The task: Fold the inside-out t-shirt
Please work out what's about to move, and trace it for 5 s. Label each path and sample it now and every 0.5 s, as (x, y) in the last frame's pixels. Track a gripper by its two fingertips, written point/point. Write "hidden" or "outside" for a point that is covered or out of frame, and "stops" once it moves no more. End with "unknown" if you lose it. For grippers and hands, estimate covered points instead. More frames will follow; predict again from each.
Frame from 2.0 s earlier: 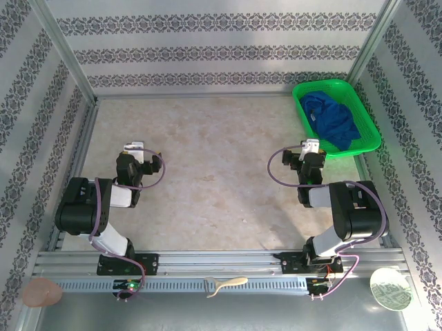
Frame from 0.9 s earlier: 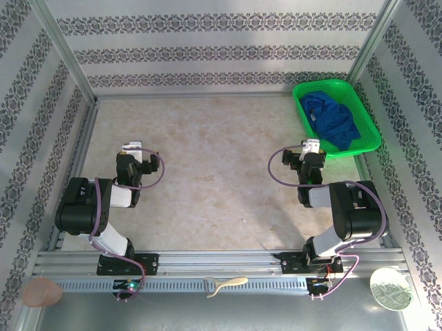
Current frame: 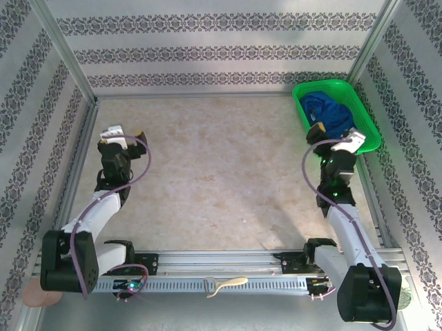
blue t-shirt: (331, 119) (331, 119) (331, 119) (322, 116) (301, 107) (273, 111) (237, 110) (227, 141) (231, 141) (230, 119) (228, 128)
robot's left gripper: (112, 138)/(137, 133) (135, 131)/(159, 126) (171, 147)/(193, 146) (179, 148)/(201, 148) (181, 147)/(202, 145) (185, 144)/(205, 142) (189, 135)/(207, 133) (194, 131)/(210, 126) (215, 135)/(221, 135) (183, 73)/(183, 73) (191, 48)/(191, 48)
robot's right gripper: (320, 125)/(342, 137) (312, 99)/(330, 115) (311, 102)/(325, 117) (313, 109)/(313, 109) (313, 63)/(313, 63) (273, 62)/(273, 62) (243, 50)/(243, 50) (226, 84)/(226, 84) (234, 88)/(234, 88) (247, 77)/(247, 77) (249, 98)/(250, 98)

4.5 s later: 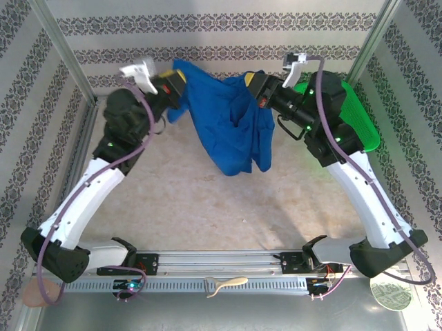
blue t-shirt: (230, 119) (228, 128) (227, 137) (225, 147) (225, 147) (214, 140) (205, 149) (206, 168) stops
robot's left gripper: (182, 71)/(182, 71) (192, 49)/(192, 49) (209, 92)/(227, 91) (166, 149)/(188, 145) (166, 181)/(187, 174) (177, 145)/(177, 145) (170, 113)/(184, 110) (168, 176)/(188, 169) (188, 209)/(212, 208) (195, 206)/(214, 207) (197, 206)/(218, 208)
robot's right gripper: (247, 77)/(247, 77) (249, 99)/(249, 99) (269, 130)/(281, 139) (246, 184)/(260, 190) (236, 183)/(246, 187) (254, 160)/(254, 160) (267, 159)/(267, 159) (266, 165)/(275, 171) (263, 195)/(274, 202) (254, 183)/(265, 190) (257, 183)/(258, 183)

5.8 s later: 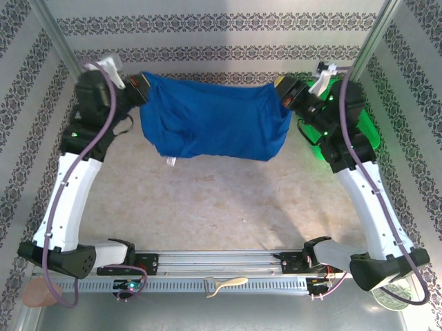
blue t-shirt: (214, 119) (227, 116) (226, 126) (211, 115) (215, 134) (219, 150) (217, 152) (216, 154) (210, 161) (209, 167) (210, 169)
robot's left gripper: (145, 80)/(145, 80) (130, 58)/(130, 58) (157, 80)/(157, 80) (137, 32)/(137, 32) (160, 160)/(160, 160) (173, 193)/(182, 190) (169, 162)/(189, 156) (173, 140)/(193, 135) (162, 160)/(181, 153) (178, 188)/(195, 178) (192, 136)/(210, 127)
robot's right gripper: (277, 81)/(277, 81) (320, 54)/(320, 54) (264, 57)/(265, 58) outside (261, 175)/(261, 176) (272, 188)/(278, 192) (275, 175)/(285, 183) (252, 169)/(261, 176) (257, 161)/(264, 171) (252, 133)/(259, 141) (250, 132)/(260, 139)

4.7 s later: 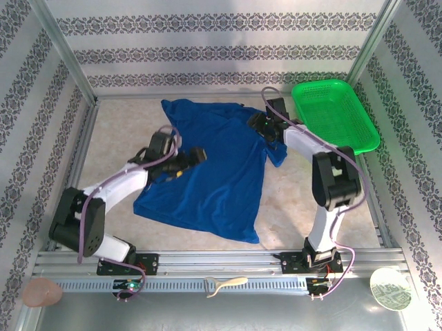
blue t-shirt: (210, 169) (210, 169) (211, 161) stops
robot's left gripper: (186, 169)/(204, 159) (191, 136)/(208, 127) (173, 138)/(188, 126) (172, 125)/(189, 115) (173, 199)/(196, 208) (184, 212)/(199, 222) (198, 217)/(198, 217) (198, 202)/(209, 209) (191, 212)/(204, 221) (198, 218)/(200, 219) (203, 208)/(206, 210)
robot's right gripper: (252, 124)/(261, 131) (248, 146)/(258, 153) (249, 131)/(257, 139) (252, 117)/(261, 124) (248, 189)/(267, 199) (258, 198)/(272, 210) (256, 202)/(266, 212) (250, 202)/(262, 211) (262, 194)/(279, 208) (250, 199)/(261, 211) (239, 203)/(250, 214)

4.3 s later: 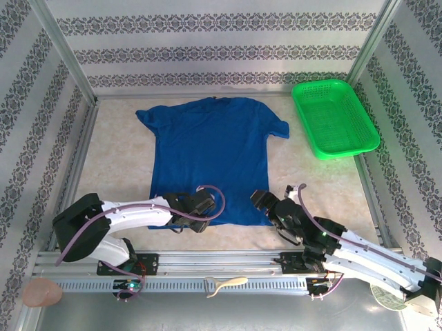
robot's left gripper: (193, 215)/(203, 223) (201, 210)/(205, 213) (200, 209)/(205, 212) (198, 208)/(207, 213) (199, 207)/(208, 213) (197, 204)/(210, 213) (213, 206)/(226, 222) (218, 199)/(230, 214) (213, 192)/(213, 192) (225, 184)/(225, 184) (226, 176)/(226, 176)
robot's right gripper: (254, 195)/(267, 208) (244, 201)/(254, 213) (240, 209)/(253, 220) (256, 213)/(266, 224) (255, 216)/(260, 222) (254, 205)/(254, 206) (253, 199)/(253, 199) (254, 197)/(254, 198) (262, 194)/(265, 199) (229, 215)/(229, 215) (215, 212)/(215, 212)

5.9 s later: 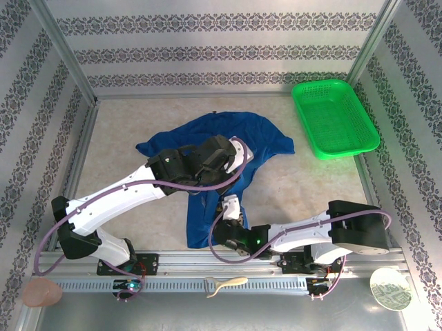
blue t-shirt: (218, 165) (223, 165) (228, 164) (233, 163) (236, 166) (241, 167) (245, 168) (249, 169) (253, 170) (253, 168) (252, 164)
robot's left gripper: (235, 171)/(235, 171) (237, 169)/(237, 169) (245, 169)/(245, 169) (238, 175)/(238, 175) (252, 181)/(252, 181) (270, 196)/(270, 196) (303, 199)/(304, 199) (320, 203)/(320, 203) (306, 192)/(306, 192) stops
robot's right gripper: (216, 207)/(217, 207) (223, 191)/(223, 191) (218, 180)/(219, 181) (233, 173)/(235, 174) (221, 167)/(228, 173) (231, 157)/(241, 168) (234, 153)/(248, 169) (250, 149)/(260, 165) (251, 156)/(266, 173) (258, 167)/(260, 170) (231, 148)/(231, 149)

